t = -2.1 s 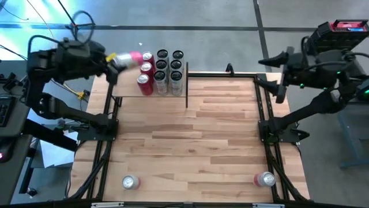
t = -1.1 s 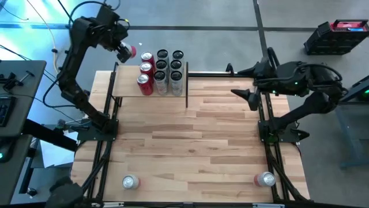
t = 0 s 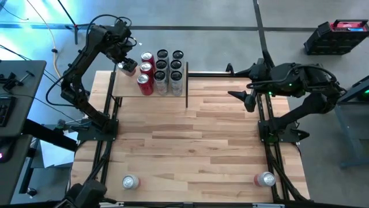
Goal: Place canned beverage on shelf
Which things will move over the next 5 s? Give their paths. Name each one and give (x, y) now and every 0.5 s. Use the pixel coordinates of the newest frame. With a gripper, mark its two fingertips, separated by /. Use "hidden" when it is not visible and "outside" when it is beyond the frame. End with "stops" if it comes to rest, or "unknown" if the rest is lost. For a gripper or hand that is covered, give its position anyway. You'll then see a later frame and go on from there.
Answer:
robot's left gripper: (120, 62)/(129, 68) (120, 66)/(129, 72) (120, 66)/(130, 72) (119, 65)/(130, 72) (118, 63)/(130, 67) (119, 73)/(132, 75) (125, 70)/(131, 69) (128, 70)/(129, 70) (122, 71)/(122, 71) (117, 64)/(117, 64) (123, 55)/(123, 55)

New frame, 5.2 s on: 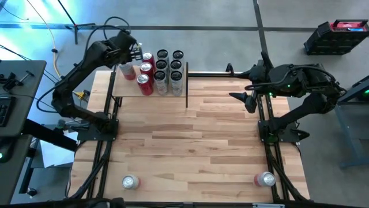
robot's left gripper: (127, 56)/(127, 56) (127, 58)/(127, 58) (127, 61)/(127, 61) (129, 68)/(129, 68) (126, 66)/(126, 66) (136, 62)/(136, 62) (132, 61)/(132, 61) (126, 59)/(126, 59) (127, 63)/(127, 63) (123, 61)/(123, 61) (127, 63)/(127, 63)

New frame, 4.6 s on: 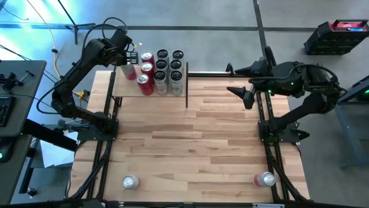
robot's left gripper: (123, 60)/(123, 60) (128, 63)/(128, 63) (125, 59)/(125, 59) (129, 58)/(129, 58) (147, 58)/(147, 58) (147, 65)/(147, 65) (146, 66)/(146, 66) (143, 65)/(143, 65) (146, 58)/(146, 58) (147, 54)/(147, 54) (144, 55)/(144, 55)

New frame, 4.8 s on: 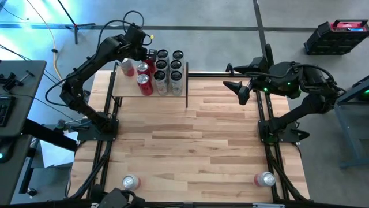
robot's left gripper: (146, 55)/(146, 55) (146, 54)/(146, 54) (145, 54)/(145, 54) (144, 56)/(144, 56) (142, 56)/(142, 56) (142, 49)/(142, 49) (143, 71)/(143, 71) (142, 80)/(142, 80) (140, 80)/(140, 80) stops

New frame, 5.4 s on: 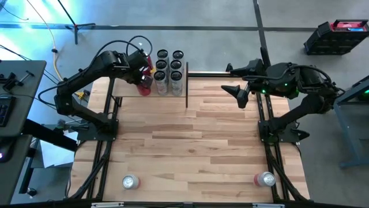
robot's left gripper: (139, 79)/(139, 79) (141, 77)/(141, 77) (143, 81)/(143, 81) (134, 115)/(136, 118) (130, 142)/(132, 155) (125, 166)/(128, 183) (132, 175)/(136, 191) (122, 171)/(126, 187) (125, 174)/(129, 189) (127, 173)/(130, 188) (128, 170)/(130, 183)
robot's right gripper: (221, 86)/(229, 73) (221, 86)/(229, 73) (221, 87)/(229, 73) (217, 95)/(223, 79) (211, 113)/(219, 98) (198, 142)/(208, 129) (195, 151)/(205, 139) (194, 149)/(205, 138) stops

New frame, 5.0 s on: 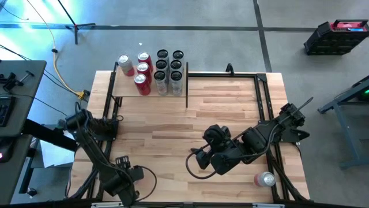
silver and pink can: (128, 179) (128, 150) (128, 127) (130, 109) (127, 95) (118, 84) (118, 84) (119, 84) stops
robot's left gripper: (128, 170)/(130, 183) (121, 140)/(125, 152) (122, 120)/(126, 131) (125, 101)/(131, 110) (122, 90)/(128, 99) (112, 78)/(118, 88) (113, 78)/(119, 88) (115, 77)/(121, 87) (114, 76)/(121, 87) (115, 75)/(123, 86) (117, 75)/(125, 85)
robot's right gripper: (192, 149)/(203, 138) (189, 146)/(199, 134) (189, 143)/(199, 130) (198, 105)/(207, 90) (212, 87)/(220, 73) (205, 88)/(215, 75) (193, 88)/(202, 76) (192, 91)/(201, 78) stops

